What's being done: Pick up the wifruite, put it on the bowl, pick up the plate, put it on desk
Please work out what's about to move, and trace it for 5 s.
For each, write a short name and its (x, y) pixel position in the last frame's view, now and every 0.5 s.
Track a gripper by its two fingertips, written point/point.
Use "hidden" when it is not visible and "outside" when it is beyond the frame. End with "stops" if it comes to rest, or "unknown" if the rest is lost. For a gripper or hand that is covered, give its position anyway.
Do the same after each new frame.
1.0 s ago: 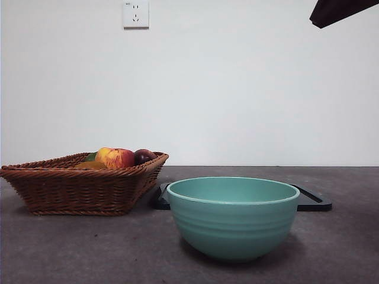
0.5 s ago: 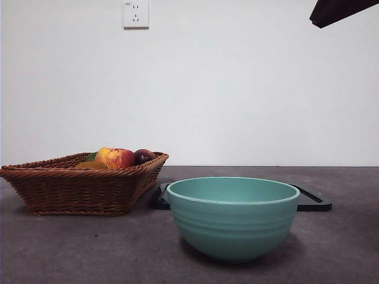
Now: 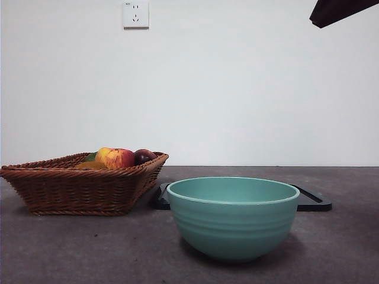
black robot gripper: (317, 25)/(312, 20) (322, 12)/(317, 6) outside outside outside outside outside outside outside outside outside

